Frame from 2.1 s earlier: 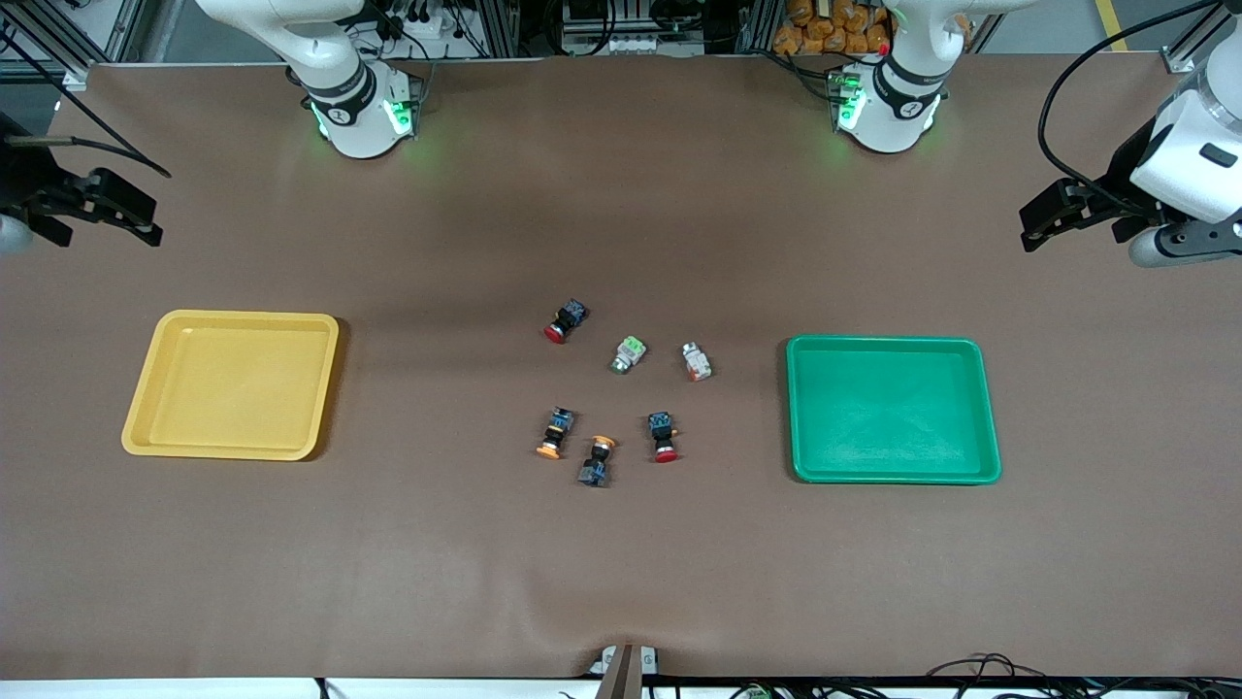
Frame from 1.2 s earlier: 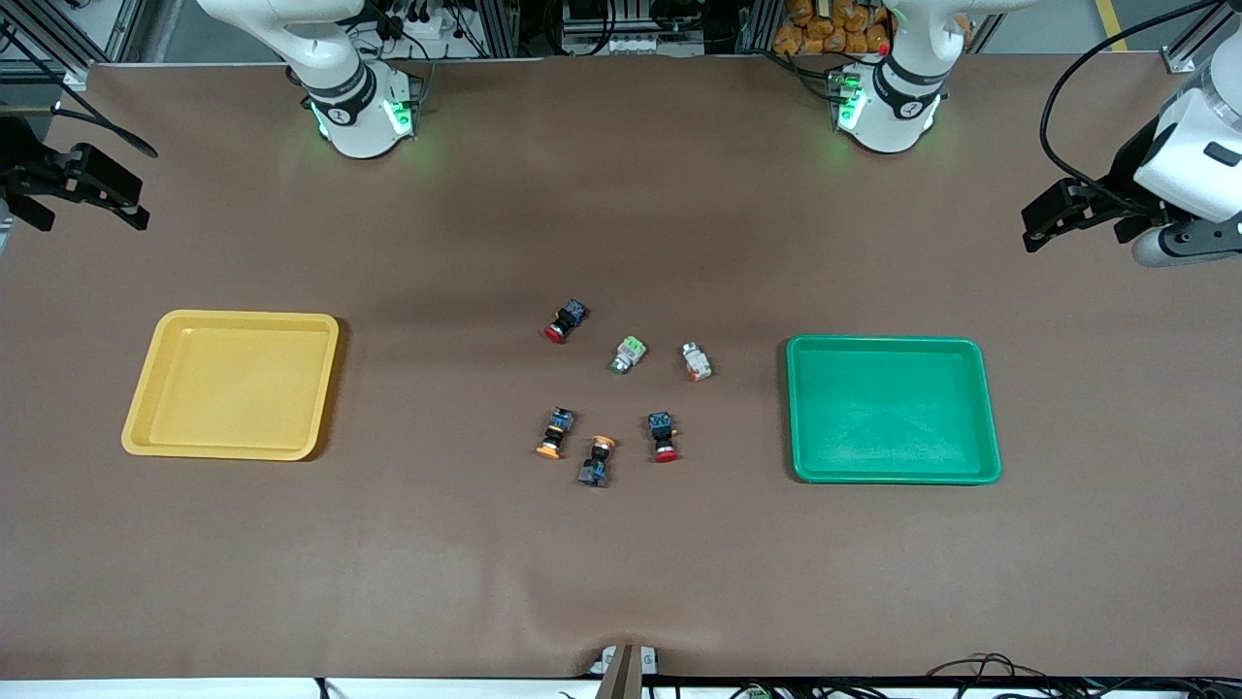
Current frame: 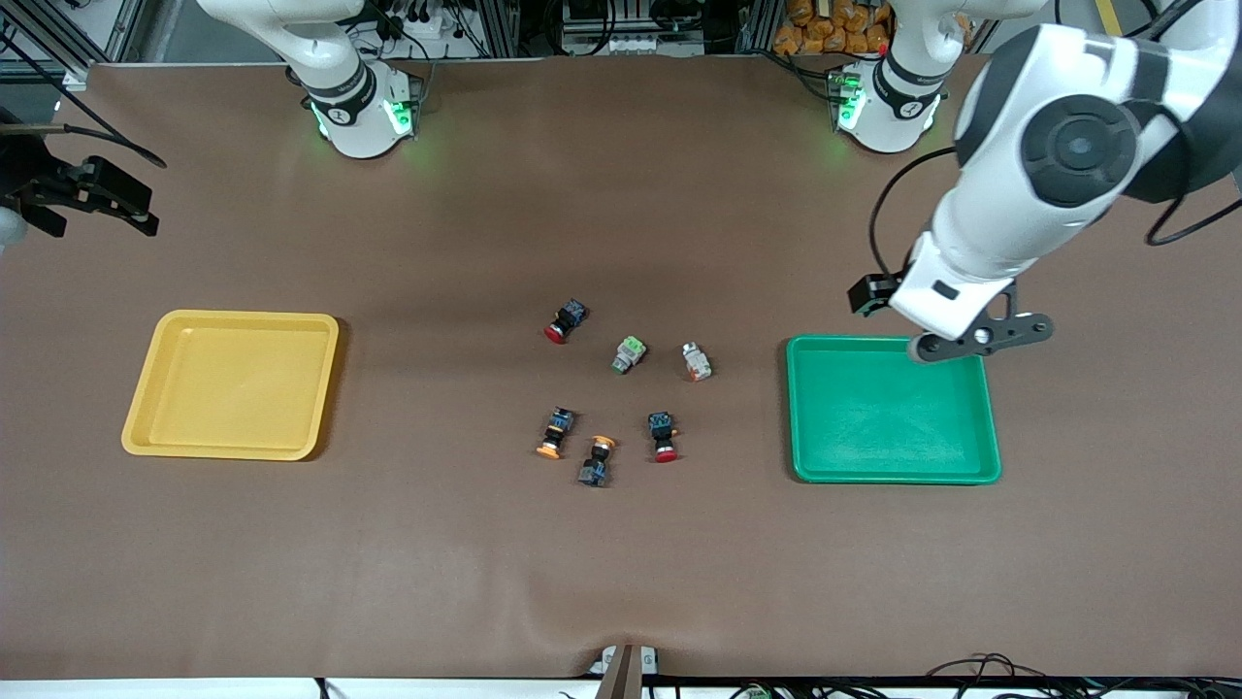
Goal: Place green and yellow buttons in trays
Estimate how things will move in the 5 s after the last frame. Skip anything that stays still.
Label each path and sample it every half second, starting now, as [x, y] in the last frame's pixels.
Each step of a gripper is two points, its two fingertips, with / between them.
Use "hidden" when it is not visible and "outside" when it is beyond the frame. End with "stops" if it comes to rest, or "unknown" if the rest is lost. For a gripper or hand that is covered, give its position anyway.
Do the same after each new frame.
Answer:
robot's left gripper: [867, 312]/[939, 298] [783, 340]/[847, 320] [708, 379]/[764, 357] [667, 381]/[717, 362] [664, 375]/[711, 355] [672, 364]/[710, 345] [689, 368]/[705, 360] [788, 407]/[805, 398] [886, 408]/[904, 400] [912, 416]/[942, 406] [867, 413]/[923, 402]
robot's right gripper: [69, 230]/[154, 229] [72, 232]/[157, 231] [80, 239]/[164, 237] [139, 285]/[215, 282] [182, 304]/[252, 309] [252, 319]/[314, 335] [341, 340]/[394, 369] [418, 372]/[460, 409] [465, 396]/[502, 433] [523, 415]/[557, 448] [539, 419]/[569, 443]

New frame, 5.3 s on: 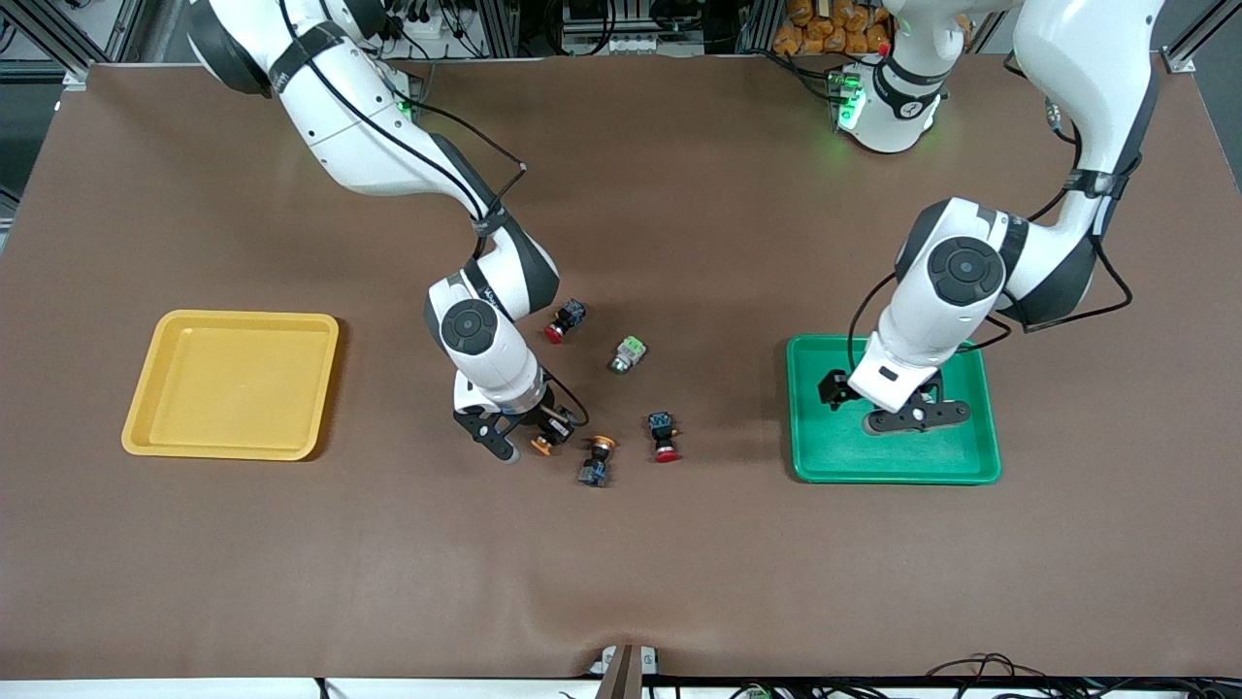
yellow-capped push button: [551, 431] [514, 416] [437, 399] [348, 382] [289, 382] [229, 382] [210, 383] [212, 384] [213, 384] [213, 384] hidden
robot's left gripper: [835, 407]/[893, 399] [779, 397]/[836, 385] [739, 397]/[794, 379] [678, 392]/[730, 370] [650, 392]/[701, 369] [625, 378]/[670, 351] [615, 376]/[647, 339] [619, 378]/[648, 340] [620, 372]/[641, 344] [640, 391]/[662, 364] [761, 407]/[791, 383]
robot's right gripper: [547, 428]/[561, 439] [510, 412]/[524, 423] [437, 395]/[453, 405] [345, 381]/[363, 388] [250, 377]/[269, 380] [193, 386]/[211, 385] [204, 387]/[221, 385] [195, 387]/[225, 383] [185, 383]/[234, 376] [192, 368]/[240, 365] [252, 362]/[298, 367]

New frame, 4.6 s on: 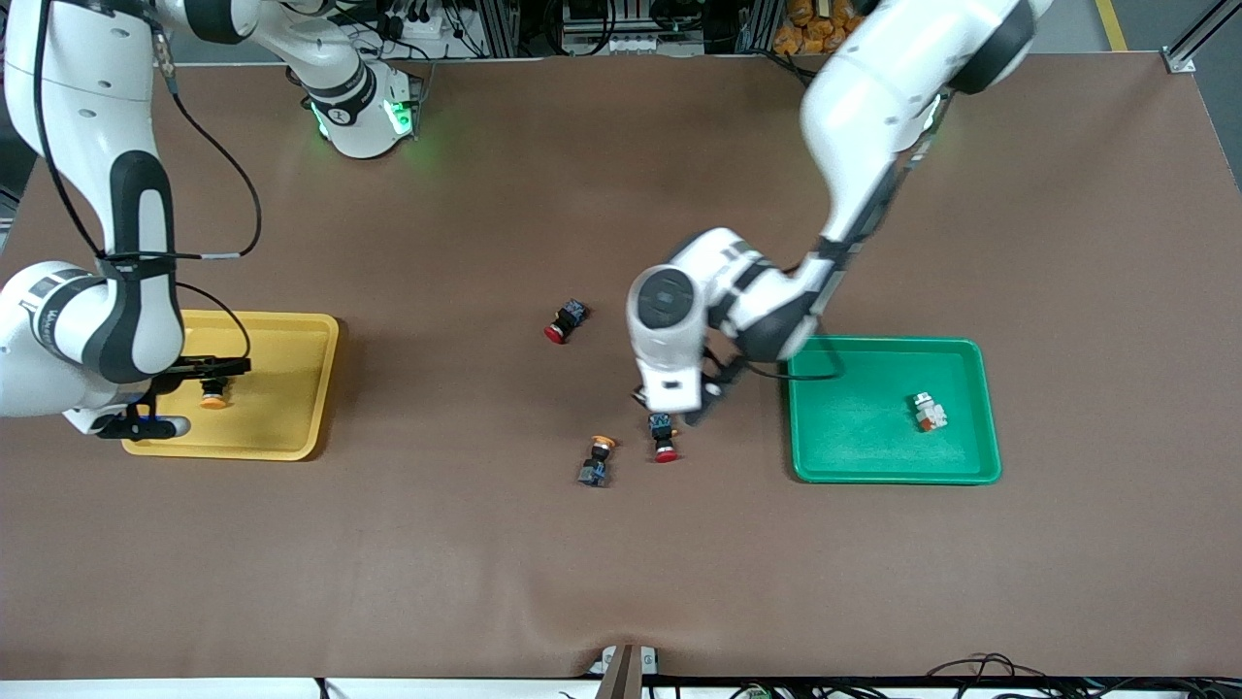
yellow-capped push button: [596, 460] [596, 460] [596, 460] [596, 460] [596, 460] [596, 460] [596, 460] [596, 460] [595, 460] [592, 460] [566, 448]
robot's left gripper: [659, 397]/[682, 370] [785, 403]/[815, 380] [823, 411]/[853, 391] [828, 417]/[858, 398] [823, 421]/[854, 403] [831, 424]/[871, 403] [879, 416]/[934, 388] [959, 386]/[1023, 362] [1014, 353]/[1082, 329] [1041, 341]/[1112, 315] [1078, 339]/[1149, 309]
robot's right gripper: [199, 364]/[246, 364] [264, 362]/[309, 368] [340, 371]/[382, 387] [413, 384]/[453, 408] [461, 405]/[500, 428] [514, 413]/[551, 440] [533, 434]/[574, 456] [569, 447]/[612, 465] [575, 453]/[616, 469] [589, 463]/[608, 469] [555, 444]/[575, 453]

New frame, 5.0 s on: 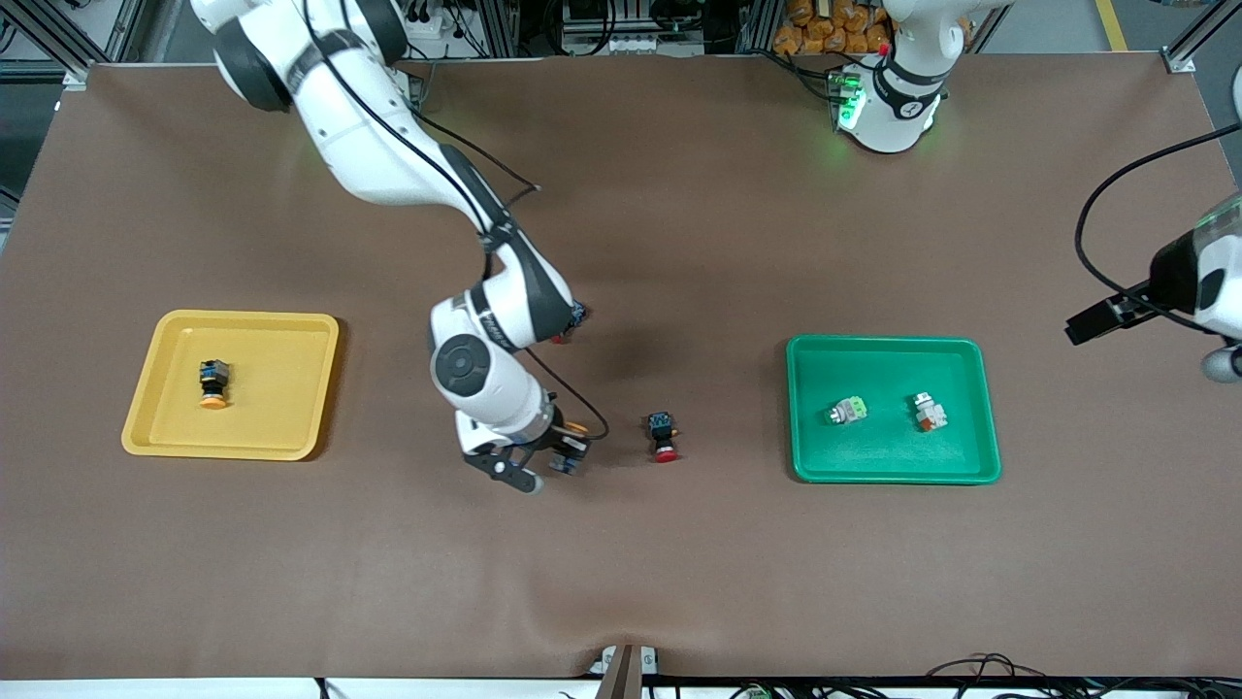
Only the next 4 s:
yellow-capped push button: [569, 449] [496, 428] [385, 396] [301, 392] [264, 390] stops
robot's left gripper: [1076, 339]/[1147, 309] [1077, 335]/[1153, 314] [1037, 336]/[1116, 321] [1053, 294]/[1139, 286] [1066, 271]/[1152, 261] [1072, 265]/[1158, 254] [1065, 252]/[1150, 241] stops
robot's right gripper: [558, 445]/[578, 454] [486, 425]/[507, 435] [376, 393]/[398, 400] [283, 386]/[305, 389] [236, 390]/[259, 391] [243, 390]/[269, 391] [228, 384]/[279, 384] [206, 379]/[261, 373] [140, 368]/[201, 356]

